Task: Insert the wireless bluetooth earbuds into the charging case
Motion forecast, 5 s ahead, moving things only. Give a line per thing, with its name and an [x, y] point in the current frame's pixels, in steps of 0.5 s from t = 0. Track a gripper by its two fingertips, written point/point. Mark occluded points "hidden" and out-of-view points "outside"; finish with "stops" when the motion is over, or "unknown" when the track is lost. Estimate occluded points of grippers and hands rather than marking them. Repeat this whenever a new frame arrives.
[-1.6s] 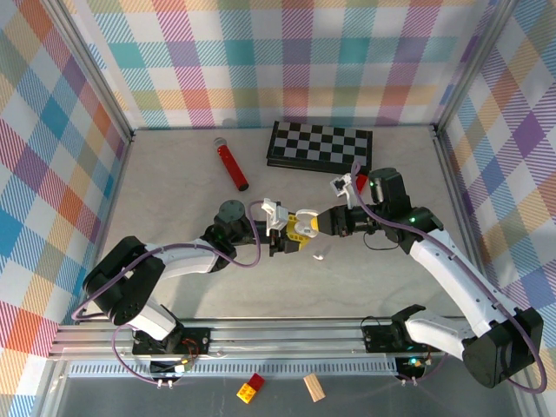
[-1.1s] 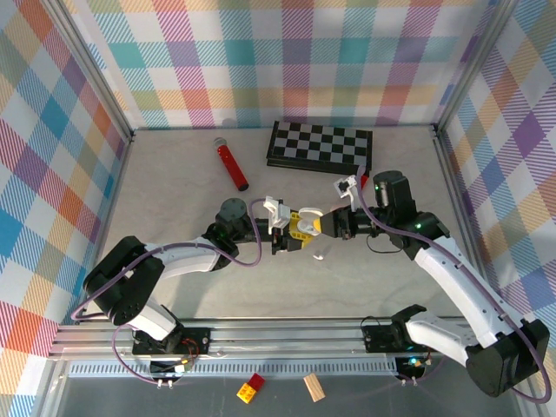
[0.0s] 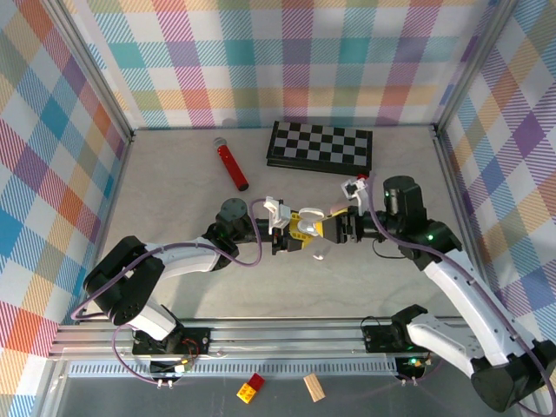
white oval charging case: [310, 221] [288, 210] [265, 199] [247, 190] [246, 191] [244, 191] [230, 183] [214, 175] stops
white earbud: [310, 228] [290, 216] [270, 204] [253, 195] [253, 195] [251, 194] [238, 186] [222, 177] stops
robot's left gripper: [312, 226]/[313, 237] [294, 215]/[296, 225] [270, 211]/[274, 221] [249, 194]/[254, 203] [248, 195]/[253, 204] [248, 195]/[253, 205] [233, 186]/[239, 194] [216, 178]/[223, 185] [213, 178]/[220, 184] [214, 179]/[221, 185] [215, 184]/[222, 190]
robot's right gripper: [317, 226]/[325, 220] [330, 223]/[343, 219] [310, 231]/[323, 234] [280, 259]/[293, 263] [276, 247]/[289, 251] [271, 239]/[283, 241] [271, 237]/[283, 237] [269, 241]/[279, 238] [274, 246]/[280, 243] [281, 246]/[286, 244] [303, 242]/[308, 240]

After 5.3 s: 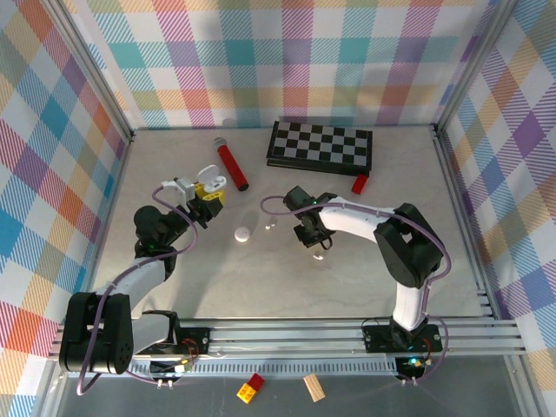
white oval charging case: [212, 179] [212, 179] [212, 179] [212, 179] [223, 184] [238, 190] [268, 195] [295, 200] [309, 205] [314, 207] [314, 205]
white earbud: [220, 182] [220, 182] [220, 182] [220, 182] [230, 187] [244, 192] [275, 199] [301, 204] hidden hidden hidden
robot's left gripper: [215, 184]/[222, 190] [215, 184]/[222, 190] [215, 184]/[222, 190] [215, 184]/[222, 190] [215, 184]/[222, 190] [240, 195]/[246, 203] [271, 199]/[276, 207] [298, 205]/[302, 214] [311, 208]/[315, 218] [315, 210]/[318, 221] [316, 209]/[320, 219]
robot's right gripper: [310, 240]/[315, 237] [308, 237]/[316, 232] [311, 242]/[318, 236] [314, 240]/[318, 236] [313, 239]/[317, 236] [313, 241]/[318, 240] [320, 227]/[324, 226] [319, 216]/[323, 216] [312, 212]/[315, 212] stops

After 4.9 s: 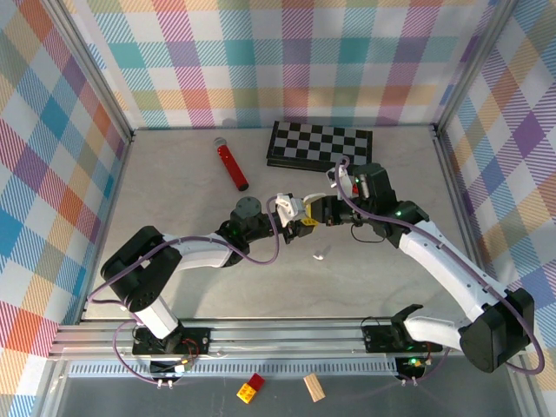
white oval charging case: [314, 205] [314, 205] [314, 204] [314, 208] [313, 209] [315, 204] [320, 203] [330, 209] [343, 225] [349, 231] [350, 232]
robot's left gripper: [316, 209]/[320, 219] [316, 208]/[320, 219] [316, 207]/[320, 217] [315, 211]/[319, 222] [314, 209]/[318, 219] [316, 201]/[321, 211] [319, 199]/[324, 210] [313, 195]/[324, 224] [303, 220]/[314, 250] [293, 226]/[307, 253] [260, 218]/[283, 238]
robot's right gripper: [309, 210]/[312, 209] [307, 209]/[315, 208] [313, 205]/[322, 204] [305, 189]/[315, 188] [307, 201]/[318, 201] [319, 202]/[329, 209] [318, 197]/[320, 199] [325, 198]/[327, 200] [347, 224]/[350, 227] [346, 224]/[353, 231] [356, 210]/[374, 220]

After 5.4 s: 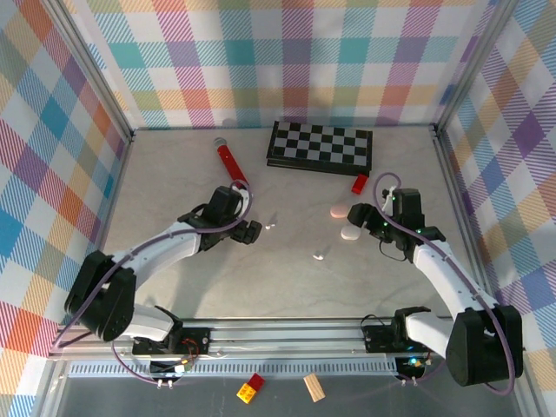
white round charging case: hidden [242, 234] hidden hidden hidden hidden [283, 231] hidden hidden hidden [287, 209]
robot's left gripper: [229, 216]/[254, 228] [234, 224]/[253, 235] [235, 229]/[250, 238] [237, 231]/[249, 238] [249, 221]/[258, 229] [273, 221]/[279, 233] [280, 222]/[284, 235] [277, 222]/[282, 236] [274, 217]/[281, 235] [258, 200]/[269, 219] [277, 210]/[277, 228]
robot's right gripper: [351, 215]/[368, 224] [345, 216]/[363, 226] [345, 216]/[362, 225] [345, 215]/[362, 224] [341, 212]/[357, 219] [307, 223]/[322, 225] [282, 230]/[294, 230] [279, 229]/[285, 230] [280, 226]/[282, 226] [293, 218]/[295, 216] [294, 215]/[295, 212]

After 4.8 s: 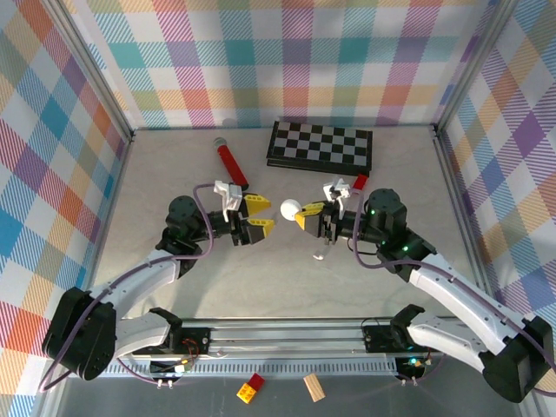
white round charging case: [290, 209] [286, 210] [284, 212] [285, 218] [286, 228] [286, 232] [287, 228] [286, 230] [286, 229] [287, 225] [289, 223]
robot's left gripper: [270, 205]/[274, 223] [283, 212]/[282, 227] [286, 214]/[286, 222] [287, 221]/[287, 226] [287, 231]/[287, 236] [287, 233]/[287, 239] [288, 231]/[288, 236] [288, 235]/[288, 240] [289, 225]/[289, 239] [290, 224]/[290, 236] [291, 229]/[291, 234]
robot's right gripper: [297, 216]/[298, 213] [291, 219]/[292, 216] [291, 221]/[291, 217] [291, 220]/[297, 209] [291, 213]/[301, 203] [293, 224]/[300, 210] [286, 237]/[288, 230] [287, 232]/[288, 227] [288, 228]/[289, 224] [290, 224]/[291, 220] [290, 224]/[292, 218]

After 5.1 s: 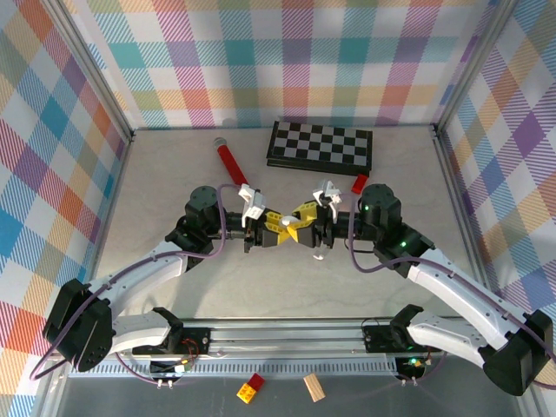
white round charging case: [289, 222] [285, 222] [281, 222] [277, 222] [275, 218] [273, 218] [272, 218] [269, 222] [267, 227] stops
robot's left gripper: [291, 228]/[291, 233] [290, 229]/[290, 234] [285, 231]/[285, 236] [279, 226]/[280, 231] [276, 222]/[278, 228] [275, 222]/[277, 227] [274, 222]/[276, 227] [273, 223]/[274, 228] [266, 234]/[267, 239] stops
robot's right gripper: [289, 227]/[293, 215] [290, 220]/[300, 206] [302, 206]/[316, 195] [329, 231]/[345, 237] [310, 255]/[324, 263] [308, 251]/[322, 258] [303, 244]/[316, 251] [303, 236]/[318, 238] [306, 251]/[317, 250] [304, 251]/[312, 250] [306, 251]/[311, 251]

